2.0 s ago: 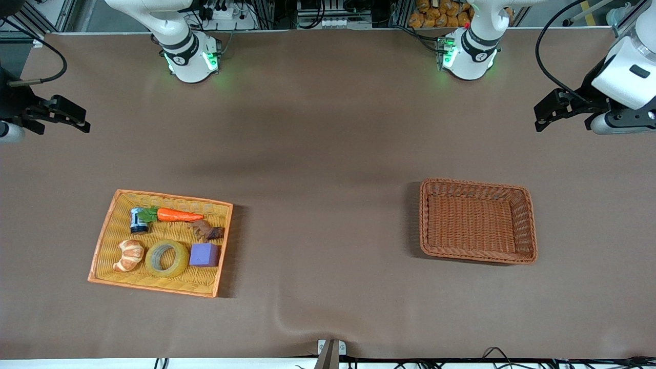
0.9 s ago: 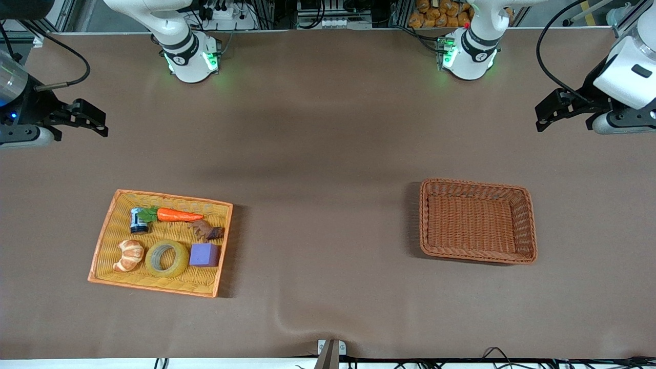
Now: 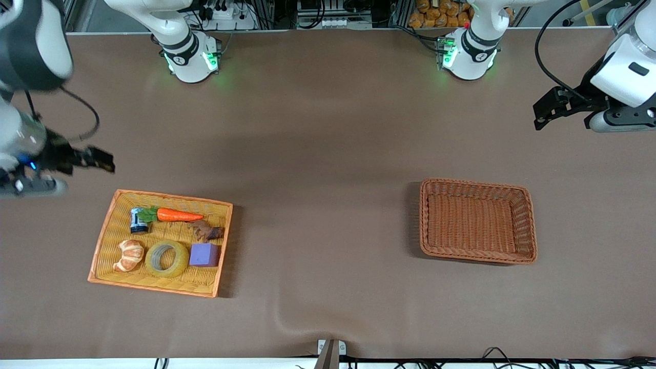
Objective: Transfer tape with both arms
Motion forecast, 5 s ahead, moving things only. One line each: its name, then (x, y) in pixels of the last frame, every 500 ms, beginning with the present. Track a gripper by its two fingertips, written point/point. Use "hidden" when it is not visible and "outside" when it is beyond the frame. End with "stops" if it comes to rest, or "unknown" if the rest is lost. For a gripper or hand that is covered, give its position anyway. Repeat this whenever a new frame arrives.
yellow tape roll: (167, 258) (167, 258) (167, 258) (167, 258) (167, 258) (161, 253) (157, 245) (169, 225) (237, 214) (278, 207) (320, 200)
robot's left gripper: (538, 127)/(584, 125) (538, 123)/(584, 122) (536, 123)/(582, 121) (536, 123)/(582, 121) (533, 122)/(579, 121) (532, 122)/(578, 121) (529, 123)/(575, 123) (516, 126)/(561, 126) (499, 128)/(543, 129) (465, 148)/(506, 149) (422, 166)/(460, 165)
robot's right gripper: (73, 171)/(112, 169) (107, 232)/(139, 229) (127, 249)/(156, 245) (134, 248)/(162, 249) (145, 247)/(171, 250) (152, 251)/(159, 251) (131, 246)/(137, 246) (149, 224)/(156, 224) (220, 205)/(227, 207) (280, 189)/(286, 193) (317, 186)/(322, 190)

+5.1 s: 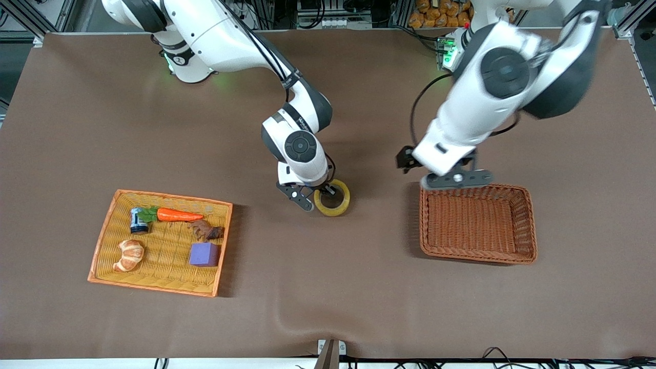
yellow tape roll: (332, 198) (331, 198) (330, 199) (330, 199) (330, 199) (341, 202) (435, 216) (501, 217) (497, 215) stops
robot's left gripper: (406, 171)/(443, 168) (378, 198)/(410, 195) (337, 195)/(366, 194) (334, 197)/(362, 193) (333, 194)/(353, 191) (347, 202)/(353, 201) (457, 213)/(465, 211) (522, 220)/(529, 219) (505, 214)/(517, 212) (523, 211)/(561, 208) (539, 168)/(582, 162)
robot's right gripper: (318, 186)/(323, 190) (287, 186)/(309, 200) (172, 201)/(202, 206) (100, 175)/(137, 172) (57, 149)/(97, 144) (43, 142)/(82, 141) (35, 138)/(75, 138) (29, 134)/(70, 134) stops

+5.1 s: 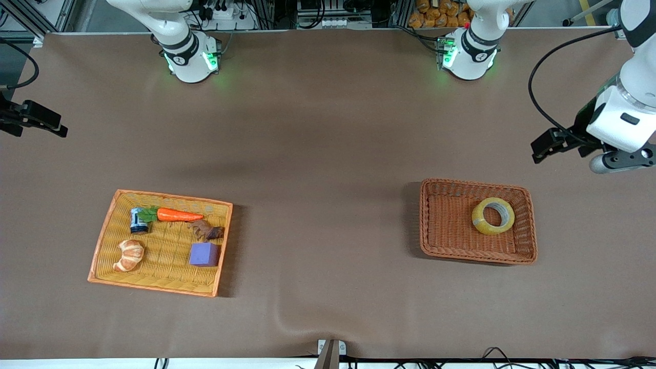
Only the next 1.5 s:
robot's left gripper: (536, 160)/(578, 154) (530, 149)/(571, 143) (534, 149)/(575, 142) (536, 150)/(577, 143)

